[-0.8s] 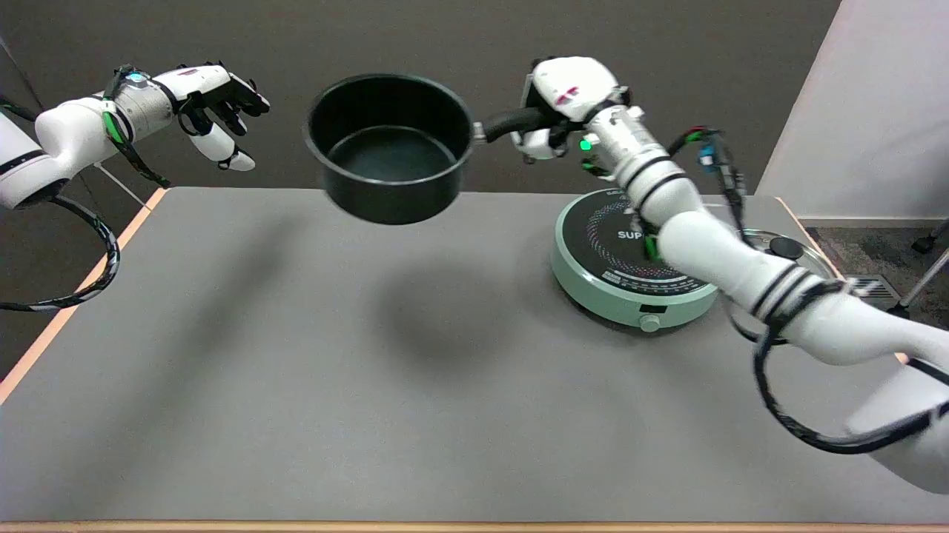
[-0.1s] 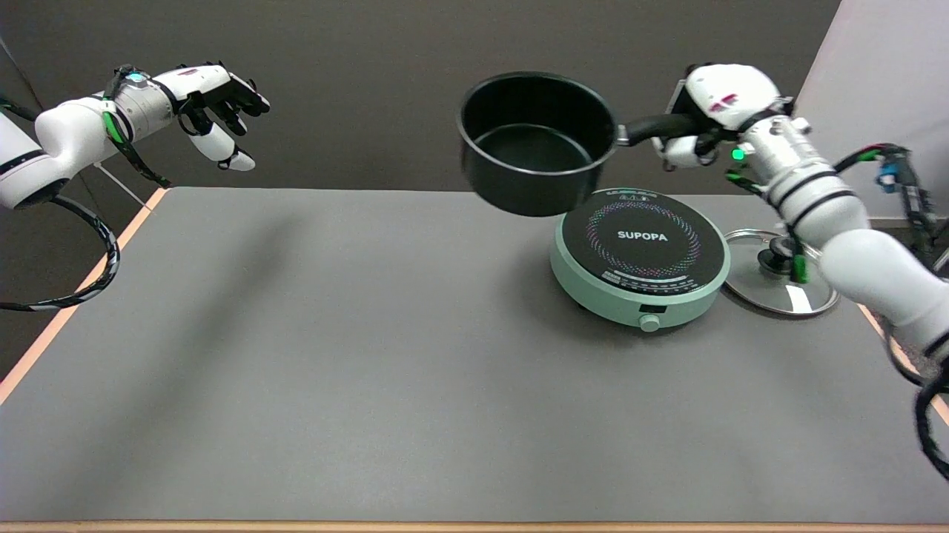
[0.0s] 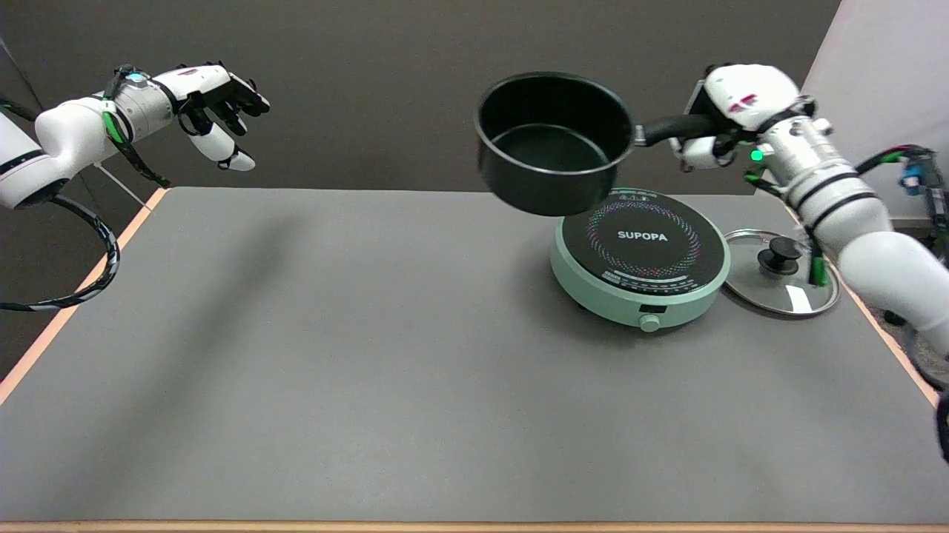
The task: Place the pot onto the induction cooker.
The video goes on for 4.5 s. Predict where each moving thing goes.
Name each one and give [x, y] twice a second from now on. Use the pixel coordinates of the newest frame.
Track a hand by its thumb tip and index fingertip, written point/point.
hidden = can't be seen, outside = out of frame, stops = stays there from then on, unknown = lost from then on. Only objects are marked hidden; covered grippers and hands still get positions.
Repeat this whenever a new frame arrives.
black saucepan: [564, 142] [611, 164] [655, 183] [676, 195] [678, 201] [675, 205] [674, 208] stops
right robot hand: [675, 144]/[695, 133] [723, 167]/[744, 157] [767, 189]/[787, 179] [785, 205]/[805, 195] [787, 214]/[807, 204] [782, 221]/[803, 210] [780, 226]/[800, 213] [774, 237]/[794, 207] [778, 266]/[788, 193] [779, 281]/[816, 148]

